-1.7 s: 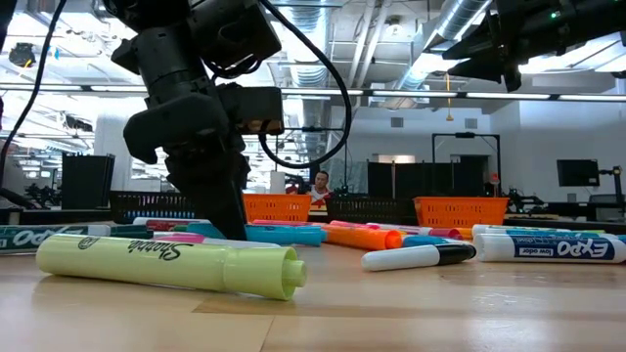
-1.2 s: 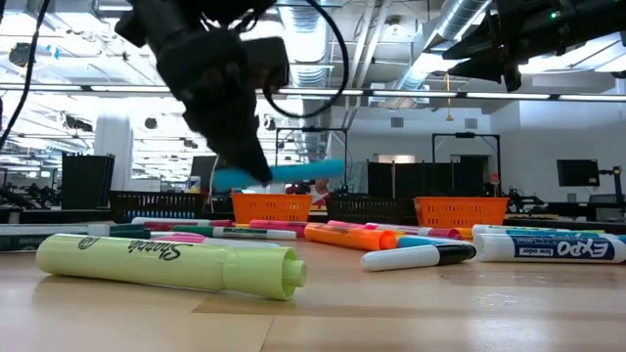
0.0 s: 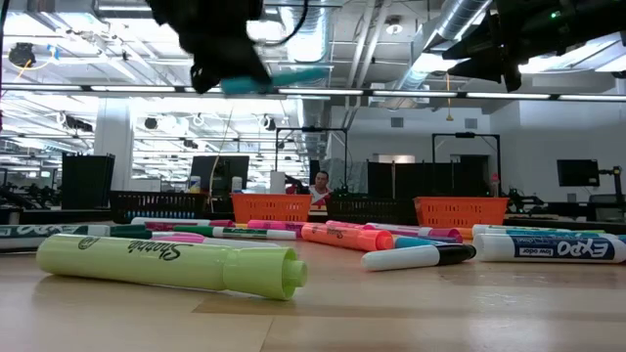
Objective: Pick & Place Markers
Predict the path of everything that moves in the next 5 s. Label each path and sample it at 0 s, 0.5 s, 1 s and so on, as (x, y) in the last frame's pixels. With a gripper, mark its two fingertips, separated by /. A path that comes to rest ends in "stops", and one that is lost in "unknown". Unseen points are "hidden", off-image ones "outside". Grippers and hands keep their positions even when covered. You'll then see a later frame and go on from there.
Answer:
blue highlighter: (274, 80) (214, 137) (183, 142) (172, 144) (156, 173) (163, 186) (163, 199) (164, 207) hidden hidden hidden
robot's left gripper: (265, 95)/(268, 87) (199, 153)/(201, 153) (175, 146)/(176, 147) (165, 143)/(166, 144) (150, 174)/(152, 175) (155, 188)/(158, 190) (153, 198)/(156, 199) (155, 199)/(160, 201) (161, 185)/(170, 187) (188, 131)/(198, 125) (225, 98)/(231, 82)

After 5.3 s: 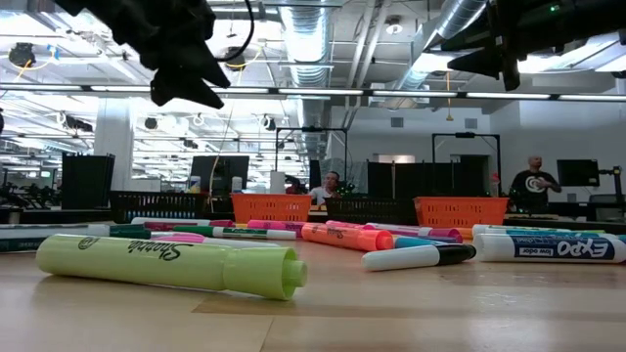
robot's left gripper: (223, 106)/(228, 88) (213, 113)/(217, 89) (259, 118)/(265, 95) (307, 136)/(313, 123) (309, 147)/(313, 140) (299, 190)/(299, 188) (296, 210)/(295, 209) (303, 205)/(297, 207) (308, 211)/(302, 216) (307, 233)/(302, 240) (306, 236)/(304, 239)
robot's right gripper: (441, 50)/(445, 65) (435, 34)/(435, 52) (430, 38)/(431, 56) stops

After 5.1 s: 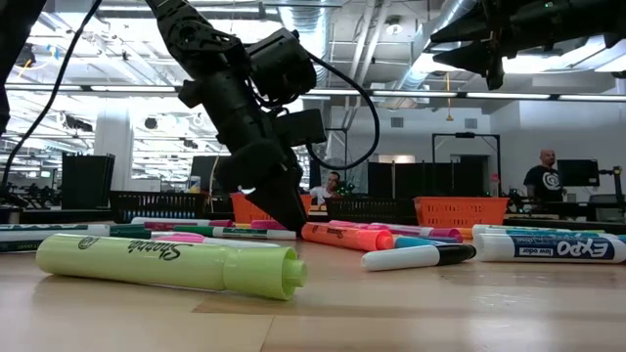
pink highlighter: (294, 228) (303, 225) (315, 190) (298, 72) hidden (290, 20) (255, 67) (211, 127) (188, 144) (186, 145) (183, 151)
robot's left gripper: (308, 236)/(306, 238) (320, 226)/(319, 228) (326, 186)/(327, 186) (308, 63)/(307, 53) outside outside (247, 149)/(249, 143) (207, 151)/(209, 150) (187, 146)/(189, 146) (187, 148)/(190, 148) (179, 162)/(182, 161)

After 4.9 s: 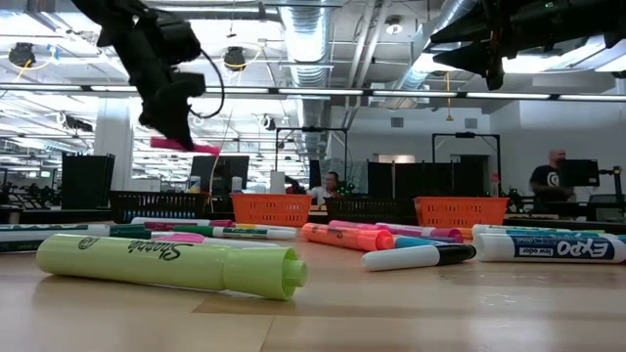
pink highlighter: (185, 147) (175, 168) (167, 186) (166, 189) (161, 204) (161, 208) hidden hidden hidden hidden hidden
robot's left gripper: (186, 152)/(188, 151) (162, 190)/(165, 189) (168, 189)/(170, 190) (165, 194)/(168, 195) (168, 206)/(171, 207) (167, 202)/(176, 202) (192, 137)/(201, 127) (224, 102)/(228, 81) (294, 100)/(297, 78) (334, 116)/(334, 102) (357, 168)/(357, 163)
robot's right gripper: (430, 42)/(432, 60) (430, 42)/(432, 60) (430, 42)/(432, 60) (430, 42)/(432, 60) (430, 41)/(432, 60) (430, 41)/(432, 60) (430, 42)/(432, 60) (420, 60)/(423, 77) (416, 57)/(419, 75) stops

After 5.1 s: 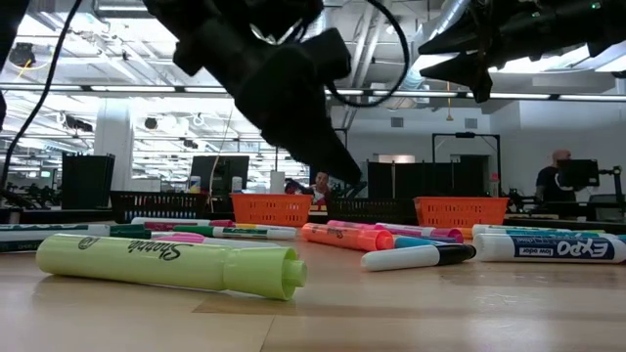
orange highlighter: (347, 237) (347, 237) (347, 237) (347, 237) (347, 237) (342, 238) (342, 226) (342, 214) (344, 135) hidden (285, 0)
thin white marker with blue cap: (396, 241) (396, 241) (396, 241) (396, 241) (396, 241) (408, 241) (413, 241) (418, 241) stops
robot's left gripper: (359, 181)/(359, 177) (354, 217)/(350, 219) (350, 220)/(344, 222) (349, 221)/(339, 225) (347, 225)/(337, 228) (341, 244)/(329, 249) (326, 251)/(318, 254) (323, 252)/(318, 254) (338, 144)/(335, 139) outside outside

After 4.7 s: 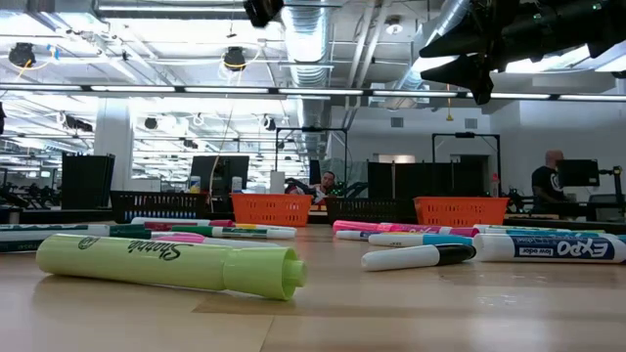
orange highlighter: hidden (285, 0) (230, 101) (194, 140) (171, 164) (170, 184) (169, 197) (169, 204) hidden hidden hidden
robot's left gripper: outside (285, 0)/outside (224, 107)/(227, 106) (181, 150)/(184, 150) (169, 168)/(171, 168) (166, 188)/(168, 188) (164, 201)/(165, 202) (164, 203)/(167, 204) (168, 192)/(176, 192) (188, 126)/(195, 118) (193, 108)/(197, 94)
robot's right gripper: (419, 57)/(420, 75) (419, 58)/(420, 76) (419, 57)/(420, 76) (419, 57)/(420, 76) (419, 57)/(420, 76) (419, 57)/(420, 76) (419, 57)/(420, 76) (419, 57)/(420, 76) (418, 57)/(419, 76) (389, 103)/(393, 115) (350, 129)/(355, 143)

